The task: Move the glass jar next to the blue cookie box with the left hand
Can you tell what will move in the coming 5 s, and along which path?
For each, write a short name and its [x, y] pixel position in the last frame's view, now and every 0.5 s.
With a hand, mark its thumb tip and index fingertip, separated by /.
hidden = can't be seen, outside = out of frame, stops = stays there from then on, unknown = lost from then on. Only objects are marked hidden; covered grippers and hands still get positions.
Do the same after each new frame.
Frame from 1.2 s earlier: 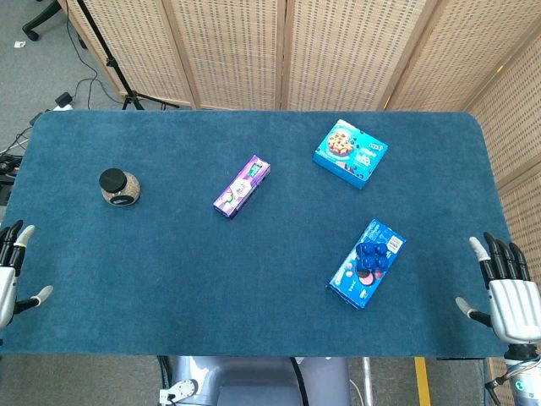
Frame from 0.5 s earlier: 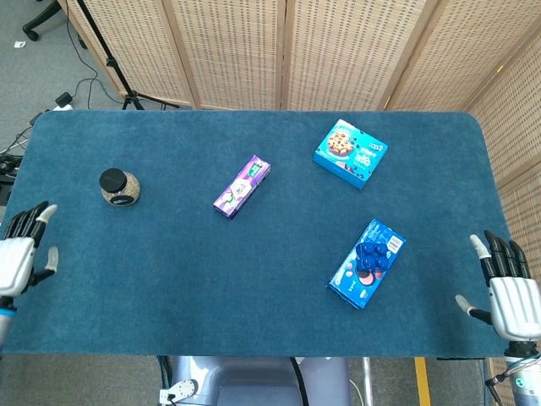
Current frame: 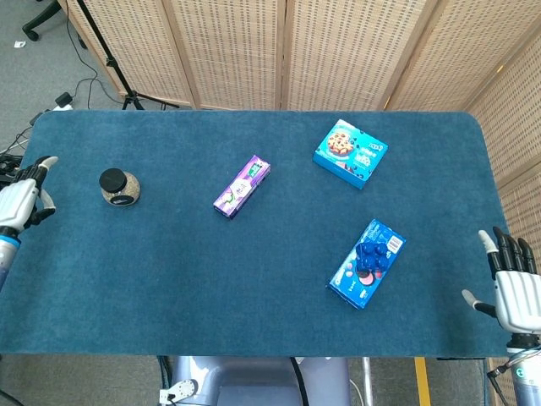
glass jar with black lid: [120, 188] [120, 188] [121, 190] [130, 199] [151, 215] [184, 227] [218, 240] [244, 252] [250, 256] stops
left robot hand: [43, 192]/[57, 158] [74, 170]/[91, 152] [95, 176]/[115, 170] [104, 187]/[127, 181] [123, 201]/[149, 196] [153, 213]/[180, 207] [187, 223]/[214, 218] [214, 227]/[238, 215] [218, 234]/[233, 195] [215, 257]/[230, 200] [221, 273]/[250, 225]
right robot hand: [464, 292]/[481, 232] [473, 287]/[492, 228] [474, 285]/[495, 227] [473, 285]/[494, 227] [472, 286]/[493, 227] [474, 285]/[496, 226] [475, 285]/[498, 226] stops

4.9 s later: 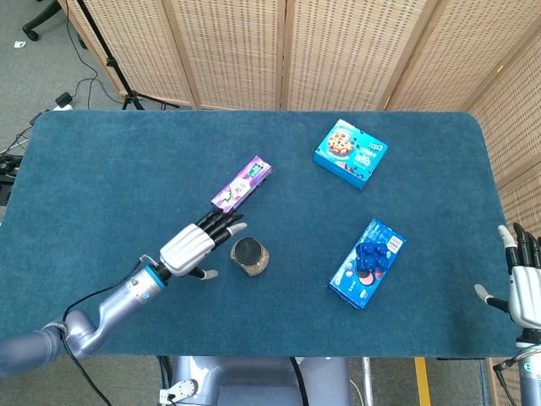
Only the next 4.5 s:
glass jar with black lid: [250, 256] [250, 256] [259, 239] [259, 225] [257, 221] [260, 220] [277, 216] [292, 211] [300, 208] [300, 208]
left robot hand: [216, 273]/[245, 225] [242, 271]/[271, 227] [258, 254]/[288, 210] [260, 241]/[292, 199] [243, 233]/[276, 193] [240, 227]/[274, 187] [260, 228]/[293, 188] [278, 226]/[311, 183] [289, 223]/[322, 180] [273, 213]/[307, 170]
right robot hand: [477, 286]/[500, 227] [479, 284]/[505, 225] [485, 282]/[514, 223] [491, 280]/[523, 221] [491, 280]/[522, 222] [491, 280]/[523, 221] [494, 278]/[527, 220] [497, 277]/[531, 220] [498, 278]/[534, 219] [492, 279]/[526, 221]

